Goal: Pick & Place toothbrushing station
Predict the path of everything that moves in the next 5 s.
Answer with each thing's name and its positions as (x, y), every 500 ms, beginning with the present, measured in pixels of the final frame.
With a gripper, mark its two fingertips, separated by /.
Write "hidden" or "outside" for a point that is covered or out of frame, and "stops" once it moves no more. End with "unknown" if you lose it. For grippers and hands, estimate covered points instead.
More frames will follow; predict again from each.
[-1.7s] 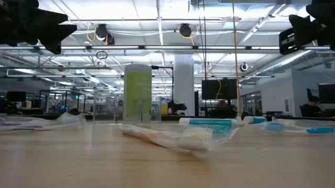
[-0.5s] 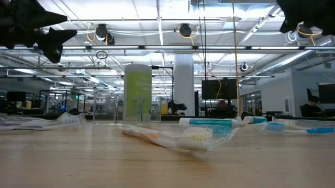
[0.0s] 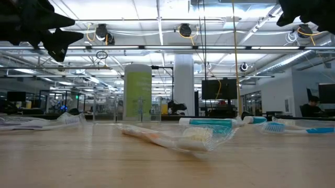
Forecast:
robot's left gripper: (84, 35)/(75, 22) (91, 45)/(83, 33) (85, 65)/(81, 56) (74, 82)/(72, 75) (62, 107)/(61, 103) (59, 116)/(60, 113) (58, 122)/(58, 119) (57, 128)/(57, 126) stops
robot's right gripper: outside/(273, 1) (254, 23)/(250, 27) (235, 37)/(232, 41) (223, 57)/(222, 59) (222, 62)/(221, 64) stops

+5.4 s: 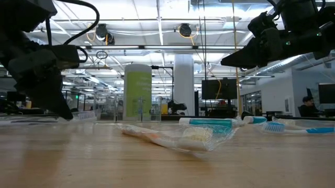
wrapped purple and white toothbrush: (46, 121) (49, 120) (56, 113) (72, 100) (83, 73) (88, 63) (95, 64) (100, 64) (108, 64) (118, 73) (116, 84)
robot's left gripper: (72, 118)/(72, 118) (75, 116)/(75, 116) (87, 105)/(87, 105) (104, 83)/(104, 83) (107, 54)/(108, 54) (108, 45)/(108, 45) (111, 48)/(111, 48) (114, 46)/(114, 46) (120, 49)/(120, 49) (128, 58)/(128, 58) (126, 68)/(126, 68)

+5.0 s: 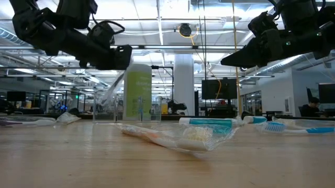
wrapped purple and white toothbrush: (116, 84) (113, 92) (111, 98) stops
robot's left gripper: (126, 68)/(126, 68) (122, 76)/(122, 76) (118, 82)/(119, 82) (120, 86)/(120, 86) (120, 88)/(123, 88) (120, 84)/(125, 83) (116, 81)/(121, 80) (124, 71)/(128, 68) (129, 59)/(132, 53) (129, 59)/(132, 53) (133, 58)/(135, 51)
robot's right gripper: (222, 62)/(221, 63) (222, 62)/(221, 63) (222, 62)/(221, 63) (222, 62)/(221, 63) (222, 62)/(221, 63) (222, 62)/(221, 63) (222, 62)/(221, 63) (221, 61)/(220, 62) (221, 59)/(220, 61) (223, 76)/(225, 75) (226, 84)/(228, 83)

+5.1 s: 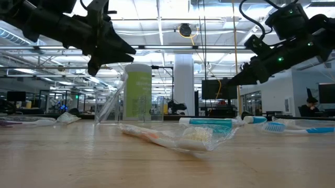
robot's left gripper: (135, 56)/(137, 49) (126, 26)/(129, 18) (85, 16)/(87, 4) outside outside outside outside/(11, 87) outside outside outside outside
robot's right gripper: (226, 84)/(228, 83) (225, 83)/(228, 82) (223, 79)/(226, 78) (223, 78)/(226, 77) (221, 73)/(222, 73) stops

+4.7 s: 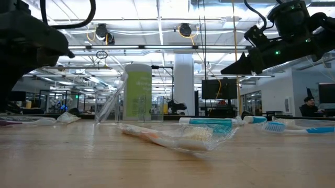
teal toothpaste tube with white cap: hidden hidden hidden hidden (21, 103) (54, 96) (90, 91) (109, 86) (126, 78) (142, 71) (139, 71)
robot's left gripper: outside outside outside outside/(2, 133) (37, 116)/(47, 115) (80, 84)/(89, 81) (104, 80)/(112, 78) (113, 77)/(120, 75) (138, 62)/(145, 60) (143, 55)/(150, 55) (140, 56)/(146, 57)

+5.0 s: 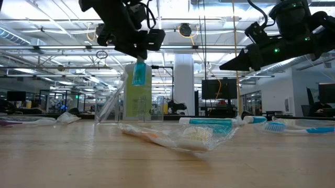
teal toothpaste tube with white cap: (139, 71) (137, 81) (134, 87) (128, 92) (130, 100) (131, 106) (131, 106) (135, 106) stops
robot's left gripper: (140, 56)/(146, 57) (137, 66)/(144, 67) (135, 68)/(141, 70) (125, 75)/(132, 76) (128, 77)/(134, 78) (130, 89)/(137, 90) (131, 88)/(138, 90) (132, 92)/(139, 94) (133, 94)/(141, 96) (138, 89)/(152, 94) (138, 90)/(151, 95)

